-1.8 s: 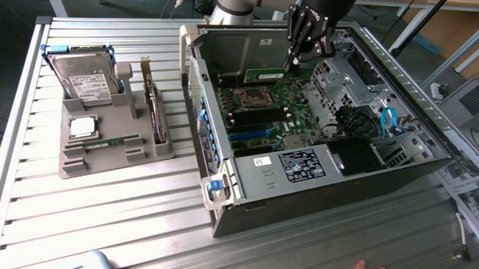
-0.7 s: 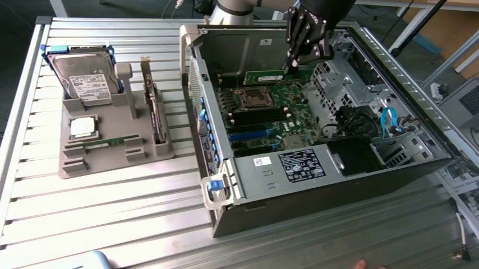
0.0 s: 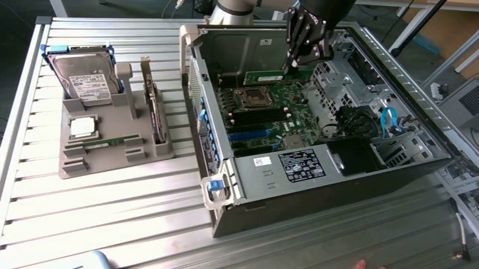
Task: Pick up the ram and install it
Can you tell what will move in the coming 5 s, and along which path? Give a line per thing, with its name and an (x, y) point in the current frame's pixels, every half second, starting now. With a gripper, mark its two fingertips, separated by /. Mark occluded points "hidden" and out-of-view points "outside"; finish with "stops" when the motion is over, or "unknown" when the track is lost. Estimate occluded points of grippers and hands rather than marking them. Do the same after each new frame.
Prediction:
green RAM stick: (278, 76) (276, 79) (275, 82) (274, 84) (273, 87) (271, 89) (270, 92) (270, 94) (269, 96) (268, 98) (267, 101)
black robot gripper: (287, 75)/(284, 71) (285, 78)/(283, 74) (283, 80)/(281, 77) (282, 83)/(280, 79) (281, 86)/(279, 82) (280, 88)/(277, 85) (278, 91)/(276, 87) (278, 93)/(276, 89) (277, 95)/(275, 91) (276, 98)/(274, 94) (275, 100)/(273, 97)

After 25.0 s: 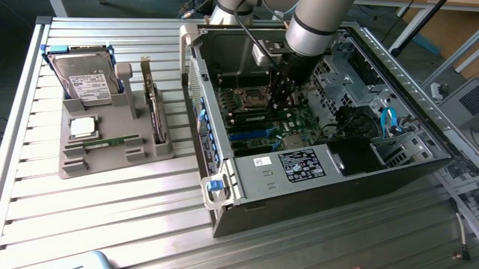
black robot gripper: (270, 112)/(268, 107) (272, 109)/(269, 104) (273, 107)/(270, 101) (275, 104)/(272, 99) (276, 101)/(273, 96) (276, 99)/(273, 93) (277, 96)/(274, 91) stops

